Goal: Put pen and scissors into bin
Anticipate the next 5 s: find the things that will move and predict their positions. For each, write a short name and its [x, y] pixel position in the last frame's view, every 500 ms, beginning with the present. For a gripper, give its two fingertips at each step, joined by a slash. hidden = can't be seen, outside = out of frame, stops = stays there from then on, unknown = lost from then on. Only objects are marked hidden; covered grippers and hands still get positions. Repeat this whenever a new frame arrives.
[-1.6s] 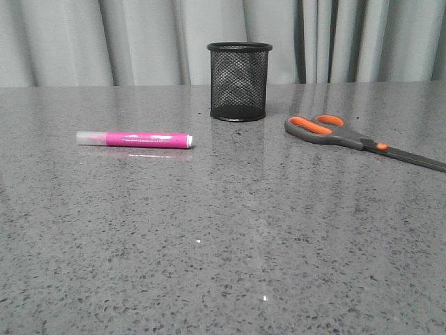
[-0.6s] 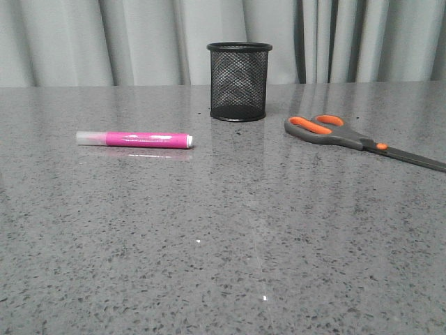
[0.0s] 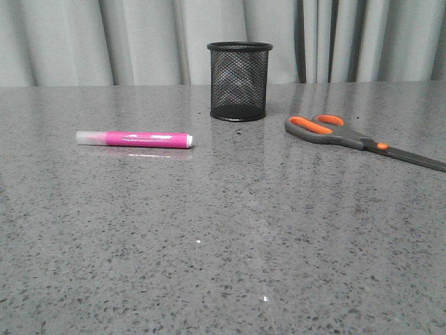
pink pen: [135, 140] [135, 140] [135, 140] [135, 140] [135, 140] [135, 140] [129, 141] [147, 59] [212, 6] [243, 28] [239, 61]
robot's left gripper: outside outside outside outside [106, 62]/[110, 76] [160, 129]/[155, 144] [151, 151]/[146, 160] [164, 103]/[164, 106] outside [268, 13]/[273, 13] [261, 15]/[279, 13]

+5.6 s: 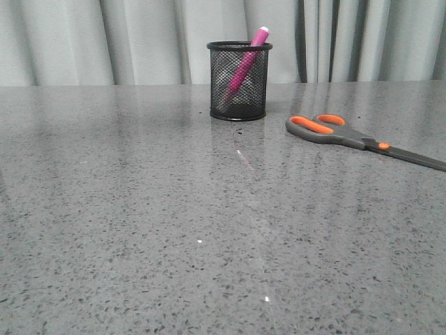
grey and orange scissors: [357, 140] [357, 140] [357, 140] [356, 140] [353, 140] [346, 81] [329, 12] [280, 7] [243, 10] [241, 26] [240, 42]
robot's right gripper: outside [434, 18]/outside [358, 119]/[385, 109] [346, 145]/[371, 133] [342, 149]/[364, 138] [342, 133]/[353, 129] outside outside outside [227, 28]/[241, 26] [226, 30]/[244, 28]

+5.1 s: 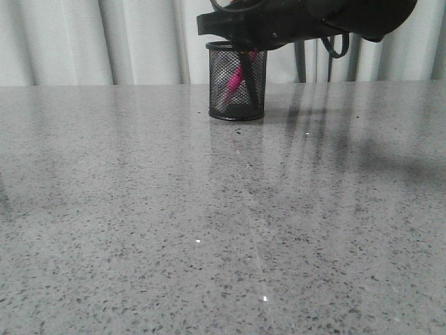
pink pen: [242, 70] [233, 70] stops
grey and orange scissors: [240, 45] [221, 48] stops
robot's right gripper: [225, 32]/[244, 29] [221, 33]/[247, 30] outside outside stops

